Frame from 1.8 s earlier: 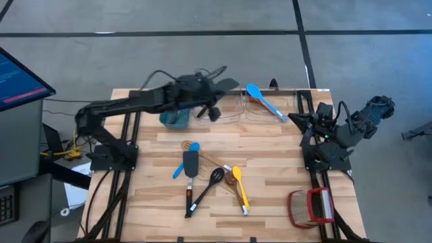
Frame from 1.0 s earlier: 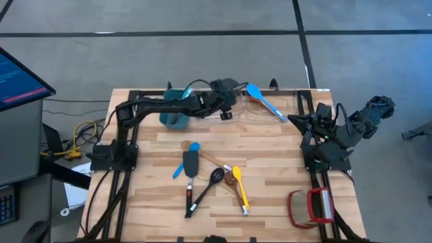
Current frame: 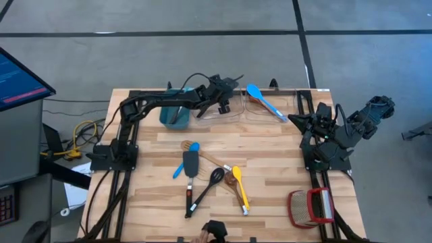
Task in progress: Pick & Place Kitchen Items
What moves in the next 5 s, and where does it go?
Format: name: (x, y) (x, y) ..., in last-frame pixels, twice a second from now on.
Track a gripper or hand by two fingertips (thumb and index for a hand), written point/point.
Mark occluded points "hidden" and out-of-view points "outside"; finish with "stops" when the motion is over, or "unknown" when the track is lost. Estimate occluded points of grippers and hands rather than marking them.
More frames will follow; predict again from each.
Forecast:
human hand: (207, 239)/(206, 231) (208, 239)/(206, 231) (208, 239)/(206, 231) (208, 240)/(206, 233) (207, 241)/(205, 234) outside outside outside outside (215, 242)/(213, 236) (217, 240)/(214, 234)
robot's left gripper: (227, 87)/(229, 94) (228, 86)/(230, 91) (228, 88)/(229, 89) (232, 88)/(232, 88) (227, 82)/(228, 82) (228, 74)/(228, 74) (234, 83)/(234, 83) (235, 90)/(235, 90) (237, 82)/(237, 82) (235, 89)/(235, 89) (235, 83)/(235, 83)

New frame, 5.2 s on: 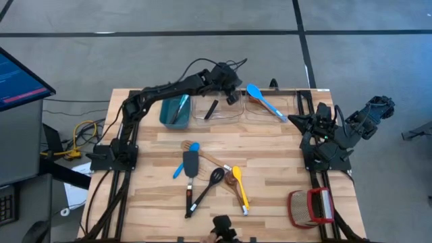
black wide turner: (223, 95) (223, 95) (223, 95) (223, 94) (223, 94) (223, 92) (230, 89) (231, 92) (226, 101) stops
human hand: (219, 239)/(214, 233) (216, 240)/(211, 232) (215, 236)/(210, 224) (216, 236)/(211, 225) (216, 237)/(212, 228) (215, 238)/(212, 229) outside outside outside outside outside
robot's left gripper: (235, 83)/(236, 85) (232, 88)/(235, 95) (230, 83)/(233, 91) (231, 86)/(233, 90) (231, 87)/(231, 87) (231, 82)/(231, 82) (240, 70)/(240, 70) (235, 84)/(235, 84) (229, 93)/(229, 93) (224, 98)/(224, 98) (220, 85)/(222, 89)

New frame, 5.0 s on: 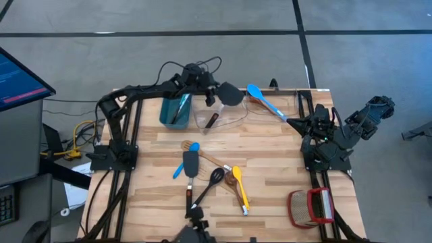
robot's left gripper: (220, 85)/(222, 89) (220, 82)/(221, 85) (220, 116)/(220, 116) (220, 136)/(220, 136) (215, 128)/(215, 128) (218, 119)/(218, 119) (220, 120)/(220, 120) (229, 117)/(229, 117) (221, 112)/(221, 112) (201, 138)/(201, 138) (204, 152)/(204, 152)
robot's right gripper: (287, 120)/(287, 120) (287, 120)/(287, 120) (288, 118)/(288, 118) (288, 118)/(288, 118) (288, 118)/(288, 118) (288, 118)/(288, 118) (288, 117)/(288, 117) (288, 118)/(288, 118) (285, 120)/(285, 120) (275, 131)/(275, 131) (269, 142)/(269, 142)

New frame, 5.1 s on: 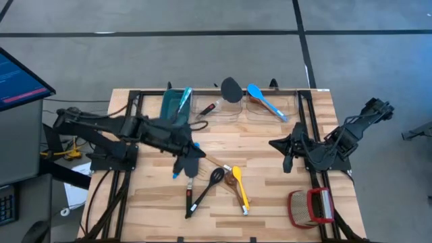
black slotted spoon: (207, 190) (207, 190) (207, 190) (207, 190) (207, 190) (207, 190) (207, 190) (207, 191) (207, 190) (209, 189) (208, 166)
robot's left gripper: (206, 156)/(206, 156) (209, 181)/(209, 181) (218, 181)/(218, 181) (229, 184)/(229, 184) (207, 194)/(207, 194) (205, 197)/(207, 198) (200, 194)/(205, 199) (200, 195)/(205, 200) (202, 196)/(205, 200) (204, 198)/(205, 199) (211, 177)/(212, 178)
robot's right gripper: (269, 142)/(269, 142) (268, 142)/(268, 142) (273, 144)/(273, 144) (281, 140)/(281, 140) stops

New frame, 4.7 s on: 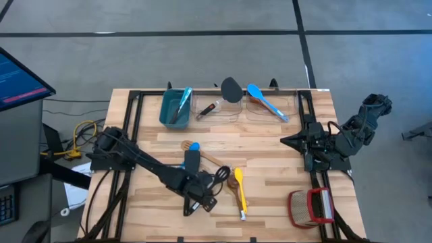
black slotted spoon: (210, 188) (207, 152) (199, 140) (208, 129) (217, 118) (225, 110) (227, 111) (229, 113) (232, 117) (232, 116) (241, 112)
robot's left gripper: (207, 194)/(208, 195) (209, 160)/(210, 161) (201, 143)/(202, 144) (212, 126)/(213, 128) (219, 108)/(219, 109) (228, 110)/(229, 111) (230, 111)/(231, 113) (231, 114)/(232, 115) (236, 117)/(236, 118) (235, 116)/(236, 118) (233, 112)/(236, 117)
robot's right gripper: (281, 140)/(281, 140) (281, 140)/(281, 140) (281, 140)/(281, 140) (274, 138)/(274, 138) (260, 131)/(260, 131) (245, 114)/(245, 114) (233, 113)/(236, 108) (230, 108)/(235, 100) (227, 110)/(230, 104) (229, 107)/(229, 106) (231, 107)/(232, 105)

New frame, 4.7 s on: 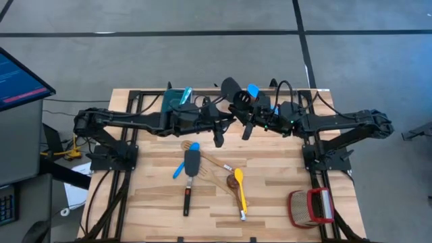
black slotted spoon: (232, 116) (248, 109) (264, 101) (272, 98) (269, 103) (267, 103) stops
robot's left gripper: (235, 115)/(236, 118) (233, 110)/(236, 117) (222, 106)/(225, 113) (212, 103)/(215, 110) (212, 105)/(214, 111) (211, 107)/(214, 113) (211, 107)/(213, 113) (210, 107)/(213, 114) (210, 107)/(213, 114) (210, 112)/(212, 119) (200, 127)/(201, 128)
robot's right gripper: (229, 107)/(229, 106) (239, 102)/(240, 101) (260, 86)/(261, 85) (264, 85)/(265, 84) (262, 90)/(263, 89) (263, 94)/(264, 94) (258, 97)/(264, 92) (253, 85)/(258, 81) (258, 93)/(258, 93) (260, 118)/(260, 118) (262, 121)/(262, 120)

